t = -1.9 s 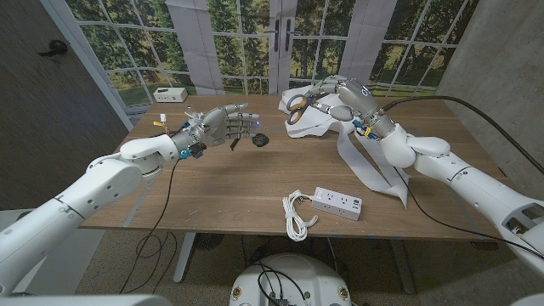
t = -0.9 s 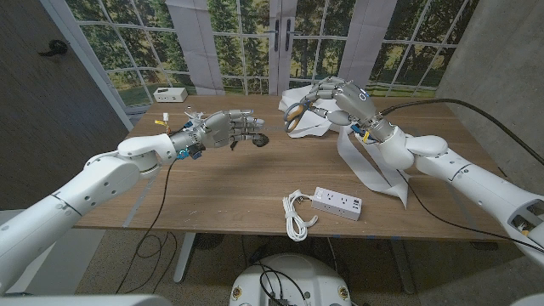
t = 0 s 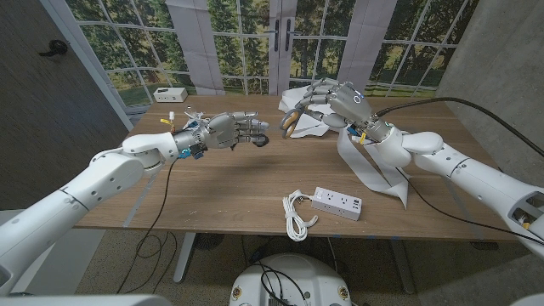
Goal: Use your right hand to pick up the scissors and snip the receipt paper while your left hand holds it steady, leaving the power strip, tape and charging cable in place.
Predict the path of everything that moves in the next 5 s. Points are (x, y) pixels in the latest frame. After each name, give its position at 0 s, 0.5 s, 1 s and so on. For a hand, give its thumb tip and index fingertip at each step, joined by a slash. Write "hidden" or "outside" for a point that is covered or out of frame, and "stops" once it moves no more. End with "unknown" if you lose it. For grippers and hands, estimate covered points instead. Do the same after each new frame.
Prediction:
left robot hand: (258, 114)/(269, 125) (258, 114)/(269, 127) (261, 115)/(272, 127) (264, 118)/(274, 128) (267, 122)/(276, 130) (270, 122)/(278, 130) (271, 123)/(279, 130) (273, 124)/(280, 131) stops
right robot hand: (303, 111)/(297, 106) (302, 113)/(294, 109) (300, 114)/(291, 111) (299, 115)/(290, 112) stops

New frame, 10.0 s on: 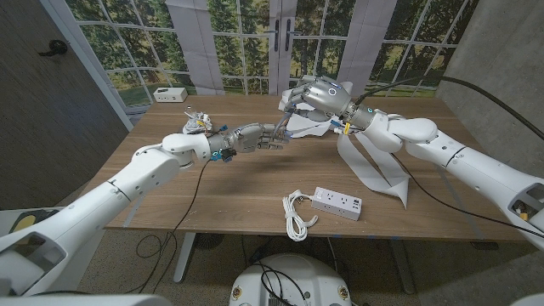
left robot hand: (280, 128)/(291, 133) (281, 129)/(292, 134) (282, 130)/(292, 134) (284, 130)/(293, 134) (285, 130)/(294, 133) (285, 129)/(294, 132) (284, 128)/(293, 131) (283, 128)/(293, 130) (282, 125)/(291, 127) (281, 122)/(290, 124) (280, 119)/(289, 121)
right robot hand: (292, 111)/(284, 109) (292, 111)/(284, 109) (292, 111)/(283, 108) (293, 111)/(284, 107) (294, 110)/(285, 105) (294, 109)/(285, 104) (294, 109)/(284, 103) (293, 107)/(283, 102) (295, 101)/(286, 97) (298, 94)/(292, 90) (301, 88)/(297, 83)

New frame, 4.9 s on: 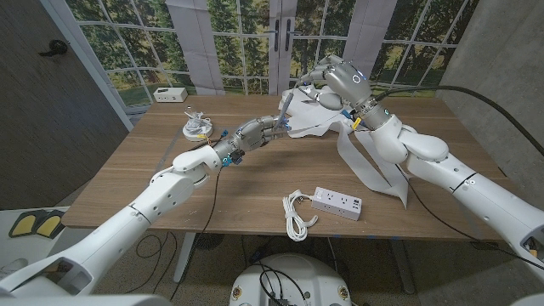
grey and orange scissors: (286, 105) (283, 102) (282, 99) (282, 95) (283, 94) (281, 94) (280, 94) (279, 96) (277, 100) (274, 104) (273, 107)
left robot hand: (280, 120)/(289, 122) (279, 117)/(288, 118) (279, 114)/(288, 114) (281, 112)/(289, 111) (283, 110)/(292, 108) (284, 110)/(295, 107) (286, 110)/(298, 108) (286, 110)/(301, 109) stops
right robot hand: (300, 88)/(296, 84) (303, 85)/(301, 80) (306, 82)/(306, 77) (308, 82)/(308, 77) (309, 82)/(310, 77) stops

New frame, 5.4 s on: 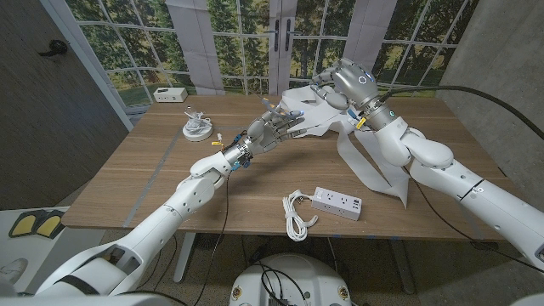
left robot hand: (280, 109)/(303, 113) (281, 109)/(302, 112) (281, 108)/(300, 110) (280, 107)/(297, 109) (279, 105)/(295, 111) (279, 105)/(294, 111) (280, 105)/(292, 111) stops

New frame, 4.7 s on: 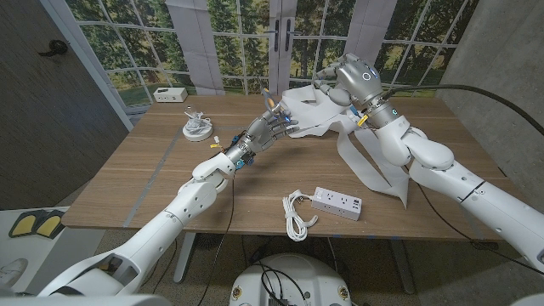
left robot hand: (280, 104)/(289, 113) (276, 103)/(289, 114) (273, 102)/(290, 117) (269, 99)/(291, 119) (269, 99)/(291, 122) (269, 99)/(292, 123) (269, 97)/(292, 122) (270, 95)/(292, 120) (272, 94)/(292, 119) stops
right robot hand: (314, 82)/(315, 76) (315, 79)/(317, 74) (316, 78)/(318, 73) (316, 76)/(318, 71) (317, 74)/(318, 69) (318, 73)/(321, 68) (320, 73)/(323, 66) (322, 73)/(325, 65) (324, 73)/(326, 65) (325, 73)/(327, 65) (325, 78)/(331, 64)

